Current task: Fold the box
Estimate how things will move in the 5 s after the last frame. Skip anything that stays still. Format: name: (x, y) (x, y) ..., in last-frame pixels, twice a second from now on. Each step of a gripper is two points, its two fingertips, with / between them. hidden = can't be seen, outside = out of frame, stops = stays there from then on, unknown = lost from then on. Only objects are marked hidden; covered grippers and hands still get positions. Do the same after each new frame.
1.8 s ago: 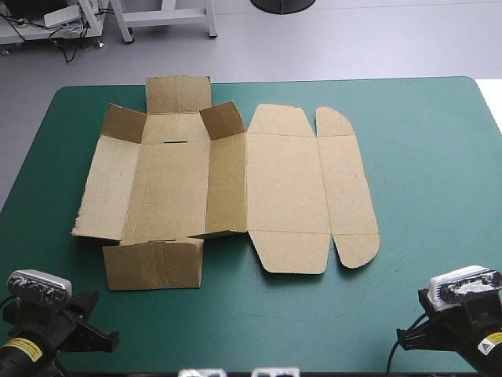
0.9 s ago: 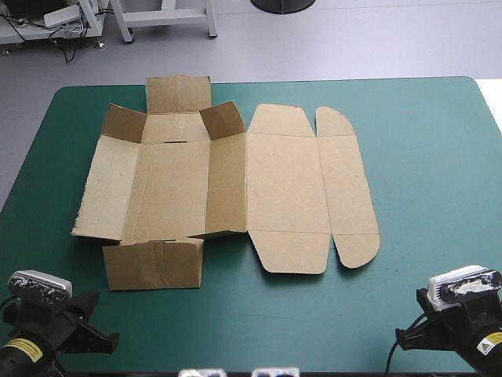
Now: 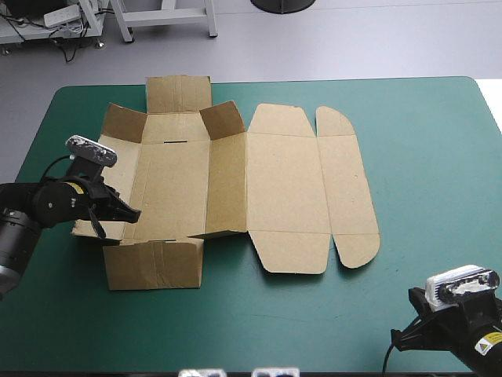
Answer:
brown cardboard box: (222, 187) (222, 187) (222, 187) (222, 187) (222, 187) (224, 187) (229, 187) (229, 168) (245, 147) (277, 194) (275, 241)
left gripper: (113, 192)/(117, 196) (82, 193)/(84, 199) (88, 194)/(85, 199) (94, 194)/(88, 198) (100, 195)/(90, 198) (115, 200)/(103, 203) (128, 201)/(115, 204) (125, 174)/(117, 177) (143, 126)/(139, 126) (197, 125)/(194, 121) (219, 137)/(219, 132)
right gripper: (410, 291)/(416, 288) (409, 291)/(415, 288) (410, 291)/(415, 288) (410, 291)/(415, 288) (410, 291)/(416, 287) (411, 287)/(417, 284) (411, 287)/(417, 284) (410, 282)/(416, 279) (426, 251)/(432, 247) (455, 191)/(463, 188) (456, 141)/(463, 138)

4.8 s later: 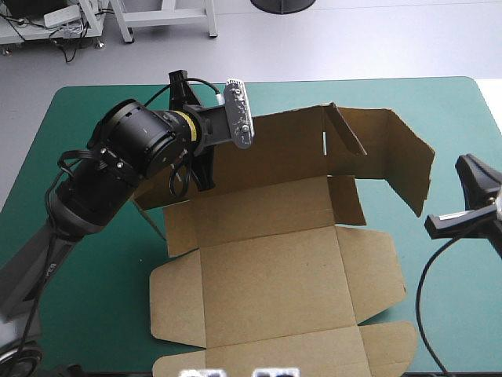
brown cardboard box: (278, 241) (270, 242) (263, 243) (263, 244) (264, 246) (262, 248) (253, 249) (251, 251) (250, 252) (248, 254) (246, 257)
left gripper: (220, 135)/(219, 130) (219, 139)/(218, 135) (218, 144)/(218, 139) (221, 149)/(221, 144) (223, 154)/(223, 149) (223, 158)/(223, 153) (215, 160)/(215, 155) (213, 162)/(213, 158) (215, 163)/(215, 158) (217, 166)/(217, 161) (218, 172)/(218, 167)
right gripper: (460, 159)/(468, 156) (450, 116)/(456, 111) (440, 75)/(444, 70) (413, 86)/(416, 81) (385, 98)/(389, 93) (363, 114)/(366, 109) (353, 141)/(355, 136) (350, 159)/(350, 154) (353, 175)/(353, 170) (348, 186)/(348, 180) (338, 211)/(338, 204)

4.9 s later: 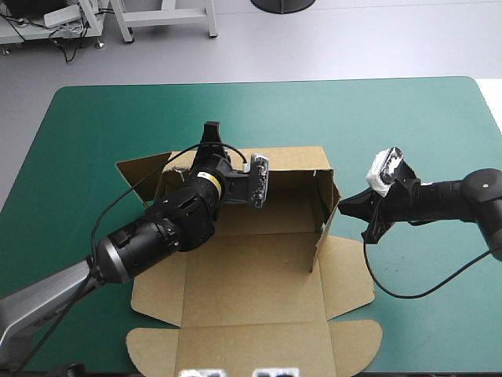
brown cardboard box: (246, 257) (245, 261) (244, 265) (243, 269) (241, 269) (241, 266) (244, 264) (253, 264) (255, 263) stops
left gripper: (218, 171)/(218, 167) (219, 175)/(219, 170) (219, 179)/(220, 174) (220, 183)/(221, 178) (223, 181)/(224, 176) (228, 176)/(229, 171) stops
right gripper: (339, 210)/(338, 203) (333, 219)/(337, 207) (326, 228)/(335, 211) (323, 236)/(334, 217) (322, 237)/(333, 218) (322, 234)/(333, 214) (317, 231)/(329, 211) (305, 228)/(319, 208) (314, 214)/(324, 204) (316, 213)/(325, 205) (327, 205)/(339, 197)

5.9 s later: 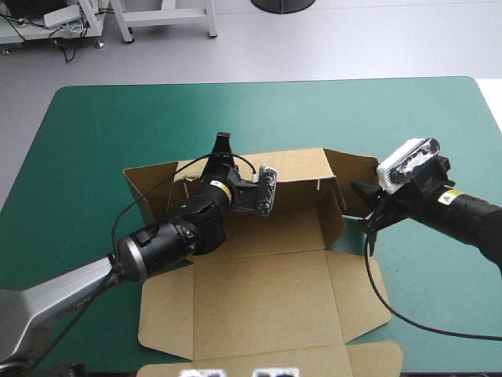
brown cardboard box: (261, 259) (261, 259) (260, 260) (259, 261) (258, 262) (257, 263) (257, 263) (257, 263) (256, 266) (254, 267) (249, 267)
left gripper: (229, 174)/(230, 170) (229, 174)/(230, 170) (229, 174)/(230, 170) (229, 174)/(230, 170) (228, 175)/(229, 170) (228, 175)/(229, 170) (228, 175)/(229, 170) (228, 176)/(229, 171) (229, 178)/(230, 173) (229, 179)/(230, 173) (223, 190)/(226, 169)
right gripper: (351, 185)/(369, 177) (347, 129)/(356, 123) (342, 138)/(347, 134) (338, 161)/(341, 157) (339, 189)/(340, 184) (340, 205)/(340, 199) (342, 211)/(342, 204) (324, 224)/(341, 201) (304, 213)/(332, 193) (315, 203)/(329, 193) (317, 201)/(327, 194)

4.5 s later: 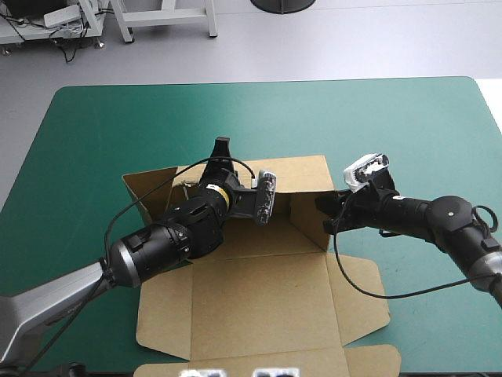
brown cardboard box: (254, 267) (250, 267) (247, 269) (258, 265) (273, 264) (288, 261) (299, 259) (307, 264) stops
left gripper: (229, 178)/(230, 174) (224, 188)/(227, 169) (213, 222)/(211, 176) (211, 244)/(197, 188) (143, 184)/(137, 152) (108, 156)/(103, 143) (110, 167)/(102, 159) (106, 166)/(98, 159) (108, 163)/(101, 155) stops
right gripper: (315, 203)/(329, 193) (317, 201)/(327, 194) (316, 199)/(325, 193) (322, 189)/(331, 183) (341, 186)/(348, 181) (348, 173)/(355, 169) (335, 157)/(343, 152) (315, 155)/(325, 149) (316, 144)/(333, 142) (321, 169)/(337, 165) (327, 186)/(337, 181)

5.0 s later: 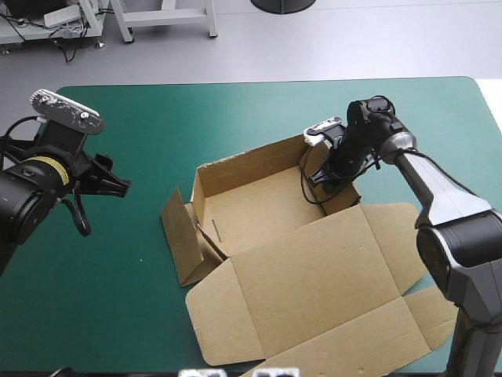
brown cardboard box: (307, 264) (303, 200) (303, 161) (304, 160) (312, 167) (322, 174) (322, 180) (303, 179) (274, 187) (244, 204) (245, 218)
left gripper: (111, 164)/(103, 156) (108, 160)/(100, 153) (107, 158)/(98, 150) (152, 151)/(148, 146) (199, 144)/(199, 139) (219, 144)/(218, 138) (219, 148)/(217, 141) (215, 141)/(214, 134) (197, 135)/(188, 127) (170, 143)/(153, 133) (170, 157)/(150, 148)
right gripper: (326, 188)/(336, 184) (352, 115)/(360, 110) (385, 67)/(393, 63) (389, 70)/(397, 66) (387, 85)/(395, 81) (384, 95)/(391, 91) (373, 99)/(381, 95) (358, 102)/(365, 98) (327, 111)/(334, 107) (294, 124)/(302, 120) (291, 136)/(298, 132)

